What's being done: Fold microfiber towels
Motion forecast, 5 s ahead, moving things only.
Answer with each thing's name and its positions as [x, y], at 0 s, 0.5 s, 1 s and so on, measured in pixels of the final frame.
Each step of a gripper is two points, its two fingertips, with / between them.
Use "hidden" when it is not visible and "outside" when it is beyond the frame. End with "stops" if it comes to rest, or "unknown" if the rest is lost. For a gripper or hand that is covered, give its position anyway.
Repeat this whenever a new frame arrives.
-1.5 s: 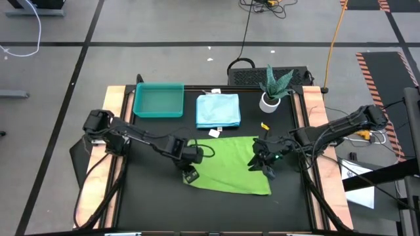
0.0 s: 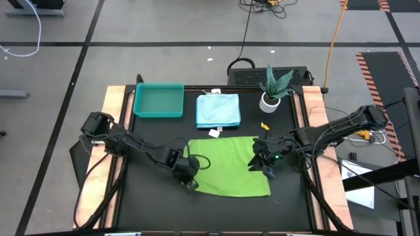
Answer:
green microfiber towel: [226, 167] [226, 170] [225, 173] [225, 175] [223, 177] stops
robot's left gripper: [191, 184]/[191, 184] [187, 197]/[188, 198] [195, 202]/[195, 202] [190, 206]/[190, 206] [187, 202]/[188, 206] [193, 170]/[197, 175] [190, 171]/[192, 173] [182, 162]/[183, 163] [187, 166]/[188, 167] [187, 166]/[187, 166] [177, 162]/[177, 162]
robot's right gripper: [249, 170]/[248, 166] [249, 170]/[249, 166] [251, 170]/[251, 167] [251, 170]/[251, 167] [251, 170]/[250, 166] [246, 165]/[246, 163] [245, 163]/[245, 162] [245, 161]/[245, 161] stops

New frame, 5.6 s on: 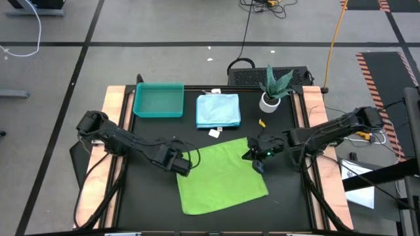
green microfiber towel: [221, 176] [221, 176] [229, 171] [232, 170] stops
robot's left gripper: [177, 152]/[178, 153] [180, 149]/[181, 150] [180, 149]/[181, 150] [181, 146]/[181, 146] [181, 141]/[182, 142] [190, 136]/[192, 138] [190, 136]/[192, 138] [190, 136]/[192, 138] [190, 139]/[193, 140] [195, 139]/[200, 142] [196, 143]/[201, 147]
robot's right gripper: [242, 158]/[242, 158] [241, 152]/[241, 152] [258, 150]/[258, 150] [256, 147]/[256, 147] [263, 145]/[267, 142] [266, 141]/[270, 138] [266, 143]/[270, 140] [264, 144]/[268, 142] [258, 141]/[262, 139] stops

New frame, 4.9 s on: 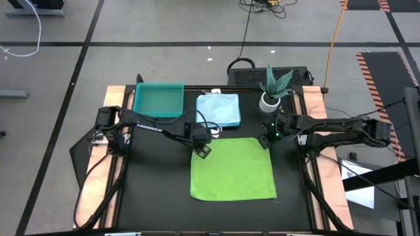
green microfiber towel: [232, 170] [232, 170] [232, 170] [232, 170] [231, 169] [231, 167] [230, 167] [230, 168] [231, 173] [231, 178] [231, 182]
robot's left gripper: [195, 143]/[200, 148] [196, 143]/[202, 148] [196, 142]/[200, 145] [198, 142]/[198, 142] [197, 143]/[197, 143] [194, 138]/[194, 138] [195, 141]/[195, 141] [192, 144]/[192, 144] [190, 155]/[190, 155] [192, 170]/[192, 170] [191, 185]/[191, 185]
robot's right gripper: [259, 141]/[262, 139] [259, 141]/[262, 139] [259, 142]/[261, 140] [261, 141]/[261, 141] [261, 139]/[261, 139] [261, 135]/[261, 135] [259, 138]/[259, 138] [259, 143]/[259, 143] [263, 159]/[263, 159] [268, 175]/[268, 175] [271, 183]/[271, 183]

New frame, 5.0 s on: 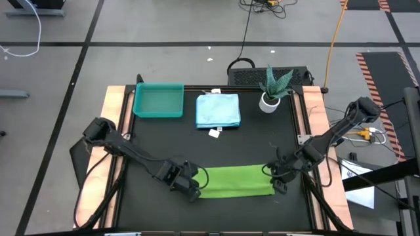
green microfiber towel: [231, 182] [231, 182] [231, 182] [230, 183] [230, 183] [229, 179] [228, 174] [228, 171] [230, 169] stops
robot's left gripper: [191, 185]/[191, 185] [189, 188]/[189, 188] [187, 187]/[190, 191] [191, 175]/[195, 180] [193, 168]/[197, 173] [191, 172]/[194, 177] [190, 163]/[193, 168] [192, 153]/[195, 158] [190, 158]/[193, 163] [193, 148]/[196, 153] [196, 142]/[199, 148]
robot's right gripper: [271, 183]/[271, 183] [272, 184]/[272, 184] [271, 186]/[272, 184] [264, 183]/[266, 180] [262, 178]/[264, 175] [260, 174]/[262, 172] [260, 166]/[262, 163] [259, 162]/[261, 160] [260, 157]/[262, 155] [257, 160]/[258, 159] [269, 173]/[270, 173]

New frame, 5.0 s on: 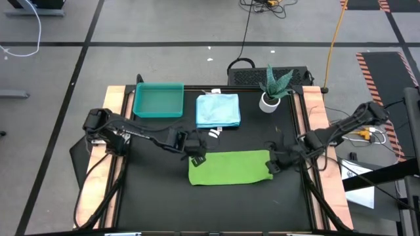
robot's left gripper: [196, 142]/[199, 148] [197, 139]/[201, 144] [199, 138]/[202, 143] [198, 136]/[202, 142] [198, 136]/[202, 142] [198, 135]/[201, 141] stops
robot's right gripper: [269, 173]/[270, 173] [271, 178]/[272, 178] [252, 164]/[252, 164] [258, 144]/[256, 143] [248, 151]/[247, 150] [262, 164]/[263, 163] [269, 173]/[271, 173] [268, 177]/[273, 176] [266, 176]/[271, 176] [268, 175]/[271, 175] [269, 173]/[269, 173]

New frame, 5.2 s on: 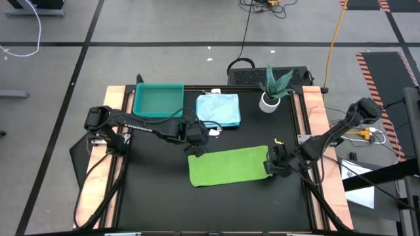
green microfiber towel: [230, 166] [227, 166] [220, 166] [214, 168] [211, 169] [209, 169] [208, 170] [208, 169] [210, 166] stops
robot's left gripper: [198, 132]/[201, 138] [191, 131]/[194, 137] [178, 136]/[182, 141] [169, 141]/[174, 146] [162, 140]/[167, 145] [161, 143]/[166, 148] [161, 143]/[166, 148] [177, 146]/[181, 151] [177, 145]/[182, 150] [184, 145]/[189, 149] [193, 151]/[197, 154]
robot's right gripper: [269, 170]/[269, 170] [266, 166]/[266, 166] [245, 159]/[245, 159] [222, 168]/[222, 168] [205, 176]/[205, 176] [197, 175]/[197, 175] [191, 177]/[192, 174] [211, 170]/[212, 165] [213, 163]/[215, 159] [225, 150]/[227, 146] [220, 151]/[222, 149]

